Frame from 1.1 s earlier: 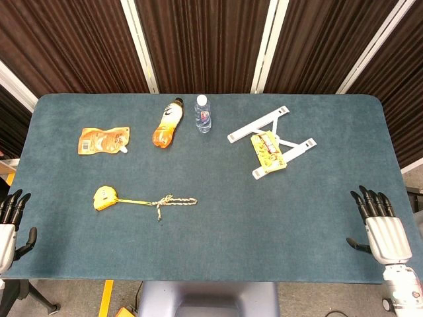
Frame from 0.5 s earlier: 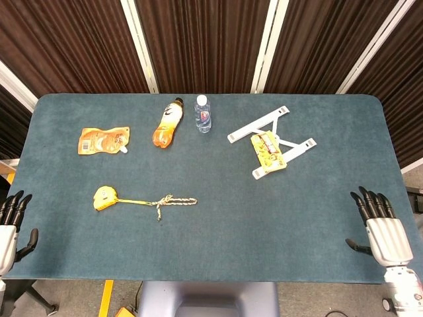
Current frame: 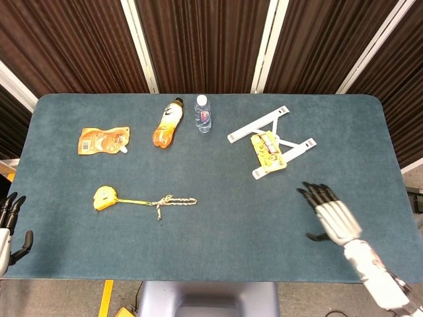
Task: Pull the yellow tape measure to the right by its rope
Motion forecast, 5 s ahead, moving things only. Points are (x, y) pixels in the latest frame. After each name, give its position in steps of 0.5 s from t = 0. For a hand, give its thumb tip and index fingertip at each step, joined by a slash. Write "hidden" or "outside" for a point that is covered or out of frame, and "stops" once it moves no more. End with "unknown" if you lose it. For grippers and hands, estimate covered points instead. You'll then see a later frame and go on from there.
yellow tape measure: (106, 198) (106, 198) (106, 198) (106, 198) (106, 198) (106, 198) (106, 198) (106, 198) (127, 200) (177, 201) (225, 203)
left robot hand: (30, 232)/(25, 197) (21, 232)/(14, 197) (21, 232)/(15, 197) (22, 232)/(16, 197) (19, 232)/(13, 197) (18, 232)/(13, 197) (18, 232)/(12, 197) (18, 233)/(12, 197) (18, 233)/(12, 197) (22, 232)/(17, 197) (25, 232)/(20, 197)
right robot hand: (307, 234)/(297, 190) (250, 219)/(237, 186) (220, 207)/(211, 179) (200, 209)/(193, 188) (193, 205)/(190, 193) (190, 205)/(190, 198) (191, 204)/(191, 200) (195, 203)/(195, 200) (218, 198)/(218, 194) (272, 198)/(272, 194) (324, 197)/(324, 193)

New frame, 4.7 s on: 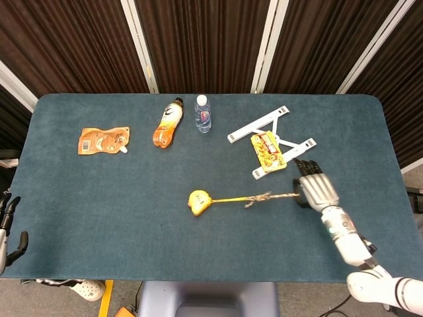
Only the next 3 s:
yellow tape measure: (200, 202) (243, 203) (281, 204) (291, 204) stops
right robot hand: (296, 198)/(296, 194) (342, 196)/(343, 192) (380, 193)/(382, 188) (351, 194)/(349, 180) (305, 207)/(298, 170) (327, 225)/(326, 177) (357, 242)/(364, 194)

